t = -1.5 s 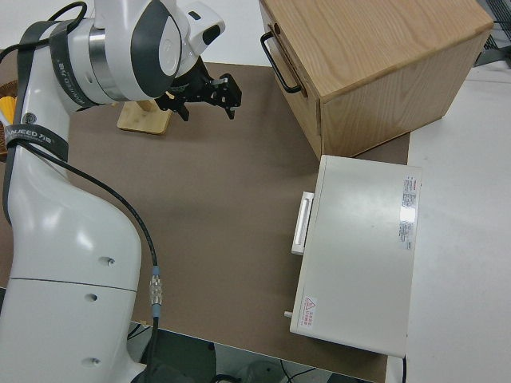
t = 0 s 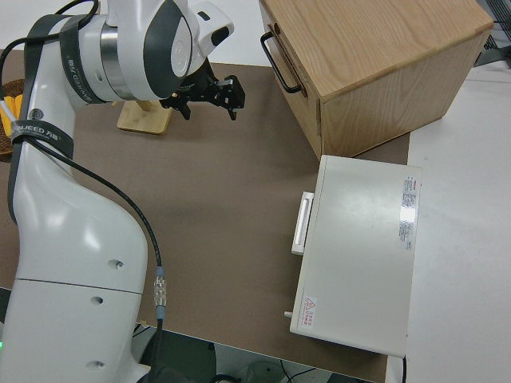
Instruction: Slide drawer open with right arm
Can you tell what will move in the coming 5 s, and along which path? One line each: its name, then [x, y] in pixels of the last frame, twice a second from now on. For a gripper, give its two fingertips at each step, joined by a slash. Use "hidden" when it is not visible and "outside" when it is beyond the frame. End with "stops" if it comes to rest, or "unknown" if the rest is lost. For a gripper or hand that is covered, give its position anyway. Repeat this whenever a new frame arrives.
wooden drawer with black handle: [347, 49] [347, 49] [347, 49] [347, 49] [347, 49] [347, 49] [347, 49] [347, 49] [347, 49] [347, 49] [337, 54]
black robot gripper: [234, 120]/[187, 119] [226, 113]/[184, 119] [219, 107]/[180, 119] [218, 92]/[190, 111] [221, 70]/[209, 97] [224, 48]/[227, 84] [248, 46]/[253, 79] [267, 45]/[272, 73] [272, 46]/[276, 66] [277, 47]/[280, 58] [268, 52]/[271, 60]

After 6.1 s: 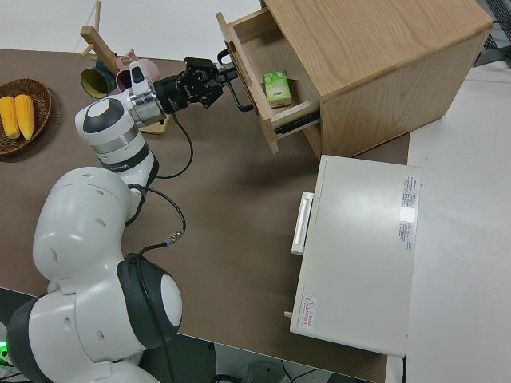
wooden drawer with black handle: [303, 69] [271, 82] [254, 89] [238, 96] stops
small green box: [277, 89] [246, 102] [228, 110] [212, 117] stops
black robot gripper: [234, 68]/[236, 74] [203, 81]/[206, 87] [185, 89]/[188, 95] [168, 96]/[171, 103] [155, 87]/[166, 108] [147, 88]/[160, 114] [144, 102]/[153, 123] [134, 114]/[139, 132] [116, 121]/[118, 135] [113, 122]/[112, 127] [159, 117]/[138, 121]

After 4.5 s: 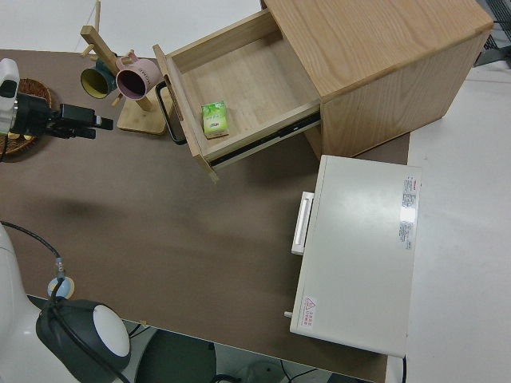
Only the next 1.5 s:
black robot gripper: [113, 122]/[112, 127] [163, 117]/[140, 120] [213, 112]/[169, 114] [247, 121]/[199, 121]

